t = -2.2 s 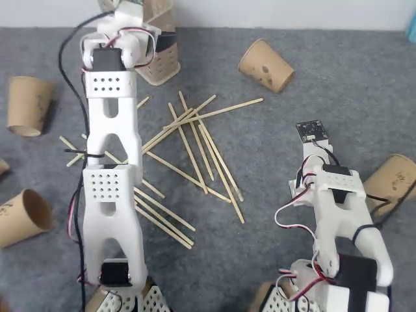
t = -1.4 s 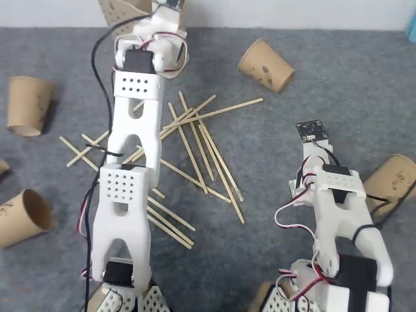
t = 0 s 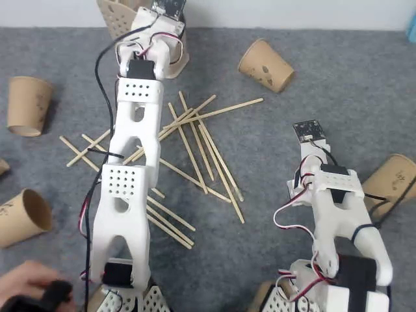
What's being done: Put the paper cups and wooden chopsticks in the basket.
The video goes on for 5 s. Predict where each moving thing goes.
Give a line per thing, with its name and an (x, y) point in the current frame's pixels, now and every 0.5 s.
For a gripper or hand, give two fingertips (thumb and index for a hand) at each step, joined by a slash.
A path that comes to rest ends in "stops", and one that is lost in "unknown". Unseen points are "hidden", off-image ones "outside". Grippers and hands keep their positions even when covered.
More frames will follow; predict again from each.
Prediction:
beige perforated basket: (146, 34) (135, 38) (130, 47) (142, 50) (157, 50) (162, 50) (168, 47) (171, 45) (169, 44) (164, 44) (159, 48)
left gripper: (156, 25)/(178, 23) (156, 45)/(166, 47) (158, 52)/(168, 53) (170, 56)/(179, 57) (182, 58)/(191, 59) (186, 57)/(196, 58) (154, 42)/(179, 53) (138, 33)/(170, 49) (141, 36)/(168, 53) (139, 46)/(157, 59) (142, 63)/(149, 69)

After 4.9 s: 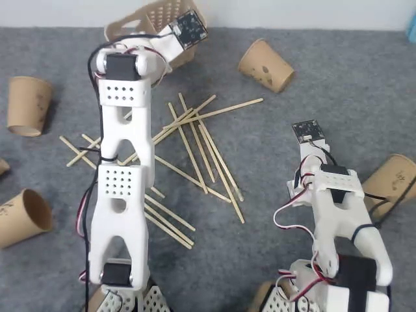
beige perforated basket: (156, 42) (172, 69) (188, 96) (198, 114) (187, 95) (177, 77) (169, 80) (161, 84) (152, 87) (145, 90) (152, 90)
wooden chopstick: (213, 114) (219, 126) (226, 137) (231, 147) (234, 148) stops
wooden chopstick: (188, 148) (194, 166) (201, 183) (206, 198) (207, 203) (208, 209) stops
wooden chopstick: (196, 136) (207, 157) (217, 177) (226, 195) (228, 199) (229, 203) stops
wooden chopstick: (221, 174) (224, 181) (227, 188) (230, 195) (232, 199) (233, 203) stops
wooden chopstick: (218, 155) (225, 169) (232, 182) (238, 193) (239, 196) stops
wooden chopstick: (175, 128) hidden hidden hidden hidden (191, 182) (191, 182) (191, 182) (190, 183) stops
wooden chopstick: (152, 140) hidden hidden hidden hidden (156, 168) (156, 168) (156, 168) (155, 169) stops
wooden chopstick: (108, 132) (112, 137) (116, 141) (120, 145) (122, 146) stops
left gripper: (140, 57)/(147, 63) (152, 84)/(158, 90) (164, 111)/(168, 118) (173, 128)/(176, 136) (166, 109)/(170, 117) (160, 90)/(164, 97) (148, 88)/(165, 104) (140, 83)/(168, 104) (143, 71)/(181, 78) (151, 63)/(191, 59) (177, 69)/(194, 71)

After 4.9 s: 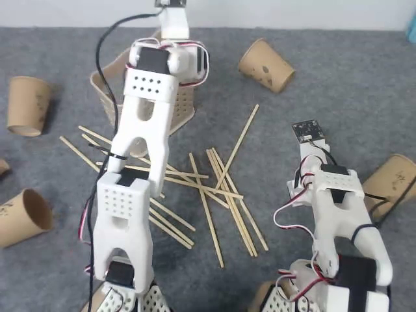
beige perforated basket: (146, 90) (177, 91) (179, 87) (192, 75) (170, 91) (170, 93) (170, 95) stops
wooden chopstick: (190, 184) (188, 192) stops
left gripper: (169, 66)/(188, 68) (208, 81)/(218, 84) (207, 79)/(216, 87) (216, 84)/(224, 92) (194, 90)/(203, 97) (183, 84)/(203, 93) (172, 78)/(204, 88) (161, 72)/(204, 83) (83, 106)/(114, 102) (55, 179)/(73, 170) (79, 207)/(95, 200)
right gripper: (298, 183)/(307, 182) (298, 183)/(307, 182) (298, 183)/(307, 182) (298, 183)/(307, 182) (298, 183)/(307, 182) (298, 183)/(307, 182) (298, 183)/(307, 182) (298, 183)/(307, 182) (300, 180)/(309, 178) (312, 143)/(321, 143) (309, 99)/(318, 99)

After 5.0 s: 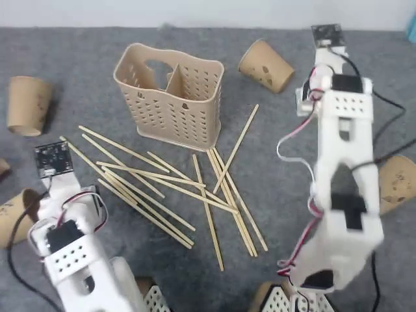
brown paper cup: (266, 66) (266, 66) (263, 61) (262, 60) (261, 58) (261, 58) (261, 58) (257, 55) stops
right gripper: (309, 99)/(318, 99) (295, 79)/(304, 79) (298, 73)/(307, 73) (296, 78)/(305, 78) (294, 82)/(303, 83) (299, 68)/(307, 70) (294, 74)/(303, 78) (290, 84)/(299, 86) (298, 87)/(307, 88) (317, 87)/(326, 87) (341, 93)/(350, 93)
hand on the right: outside (265, 311)/(285, 304) (254, 310)/(280, 304) outside outside (265, 304)/(303, 289) (251, 305)/(283, 292) (239, 304)/(268, 291) outside outside outside

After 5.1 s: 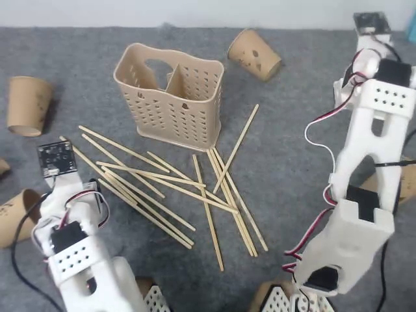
beige perforated basket: (170, 97) (170, 97) (170, 97) (170, 97) (170, 97) (170, 97) (170, 97) (159, 90) (130, 74) (127, 75) (127, 75)
left gripper: (80, 204)/(96, 198) (80, 204)/(96, 198) (80, 204)/(96, 198) (80, 204)/(96, 198) (80, 204)/(96, 198) (80, 204)/(96, 198) (80, 204)/(96, 198) (69, 209)/(83, 202) (40, 221)/(52, 212) (39, 223)/(51, 214) (44, 212)/(57, 202)
right gripper: (346, 94)/(355, 94) (333, 69)/(341, 61) (305, 60)/(309, 51) (301, 58)/(303, 47) (308, 60)/(313, 53) (307, 61)/(315, 59) (283, 82)/(292, 82) (244, 88)/(253, 86) (178, 86)/(187, 83) (185, 33)/(194, 31) (187, 48)/(195, 44)
hand on the right: outside (311, 302)/(320, 282) (260, 297)/(276, 281) (272, 298)/(293, 278) (302, 303)/(304, 275) (298, 300)/(274, 267) outside outside outside outside outside

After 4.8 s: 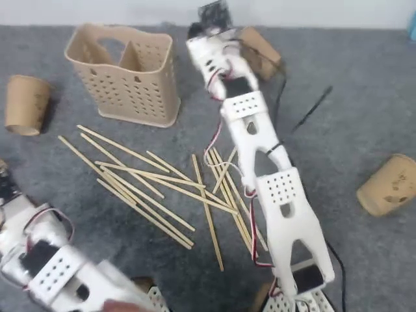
left gripper: (39, 224)/(51, 214) (51, 194)/(66, 183) (113, 144)/(132, 140) (176, 94)/(199, 97) (194, 68)/(216, 70) (202, 40)/(222, 40) (205, 36)/(219, 35) (203, 50)/(211, 49) (188, 55)/(200, 55) (134, 45)/(152, 39) (84, 77)/(103, 72)
right gripper: (190, 29)/(198, 25) (182, 77)/(191, 73) (241, 110)/(251, 106) (300, 144)/(310, 140) (318, 182)/(328, 179) (309, 209)/(318, 206) (300, 218)/(309, 215) (299, 216)/(308, 212) (306, 195)/(315, 193) (308, 173)/(317, 173) (283, 153)/(292, 152)
hand on the left: (127, 311)/(148, 309) outside outside outside outside (152, 282)/(179, 273) (147, 294)/(173, 287) (140, 309)/(164, 306) outside outside outside

